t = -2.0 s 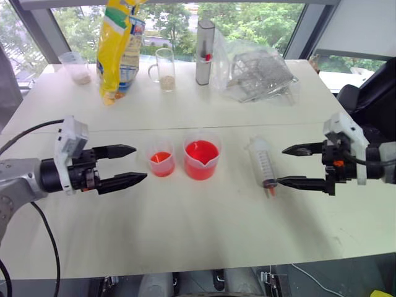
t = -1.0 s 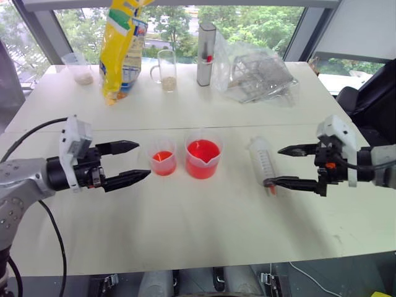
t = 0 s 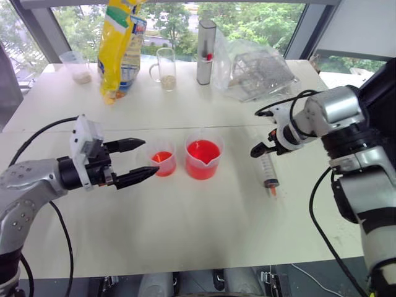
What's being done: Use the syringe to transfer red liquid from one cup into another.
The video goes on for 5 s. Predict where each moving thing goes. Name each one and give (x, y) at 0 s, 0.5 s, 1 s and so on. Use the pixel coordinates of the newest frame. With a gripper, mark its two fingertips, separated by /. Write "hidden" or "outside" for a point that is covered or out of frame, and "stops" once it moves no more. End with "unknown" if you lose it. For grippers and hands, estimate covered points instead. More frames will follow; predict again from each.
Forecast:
clear syringe with orange tip: (263, 163) (266, 160) (266, 101) (233, 68) (207, 108) (200, 121) (198, 125) (197, 126) (198, 125) (198, 124) (199, 122)
left gripper: (146, 142)/(160, 168) (145, 143)/(160, 168) (139, 126)/(155, 151) (141, 96)/(155, 123) (154, 87)/(166, 114) (173, 83)/(185, 111) (189, 86)/(199, 109) (199, 96)/(203, 104) (201, 95)/(204, 102) (202, 95)/(206, 100) (203, 92)/(207, 97)
right gripper: (255, 148)/(251, 155) (256, 147)/(255, 160) (255, 98)/(252, 101) (232, 61)/(217, 69) (206, 103)/(192, 115) (199, 113)/(187, 126) (197, 117)/(185, 131) stops

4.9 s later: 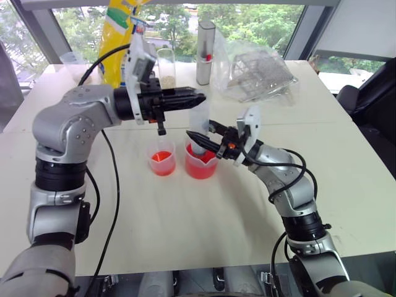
clear syringe with orange tip: (199, 123) (200, 121) (200, 121) (197, 121) (198, 108) (171, 96) (145, 111) (144, 119) stops
left gripper: (203, 93)/(207, 98) (203, 90)/(207, 95) (204, 88)/(207, 93) (195, 79)/(206, 99) (155, 73)/(171, 99) (105, 52)/(124, 77) (94, 35)/(113, 62) (123, 55)/(142, 82) (136, 76)/(143, 86) (134, 80)/(137, 86) (137, 83)/(140, 89)
right gripper: (198, 118)/(186, 131) (199, 119)/(186, 132) (199, 119)/(187, 132) (196, 119)/(185, 132) (197, 107)/(185, 121) (167, 94)/(155, 110) (142, 109)/(132, 124) (142, 117)/(134, 132) (142, 121)/(134, 136) (139, 118)/(131, 134) (141, 115)/(132, 131)

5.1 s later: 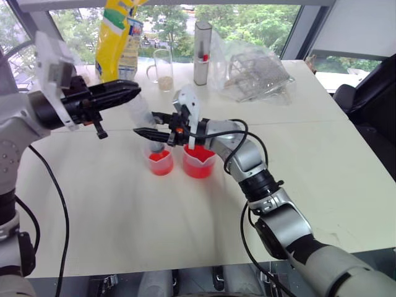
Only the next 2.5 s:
clear syringe with orange tip: (144, 119) (148, 113) (145, 114) (184, 36) (260, 134) (260, 161)
left gripper: (139, 84)/(141, 90) (140, 82)/(147, 92) (103, 56)/(123, 74) (114, 108)/(132, 131) (134, 118)/(149, 143) (139, 123)/(155, 147)
right gripper: (142, 114)/(132, 130) (144, 105)/(135, 120) (143, 107)/(132, 123) (181, 27)/(169, 28) (254, 126)/(248, 135) (251, 147)/(247, 157)

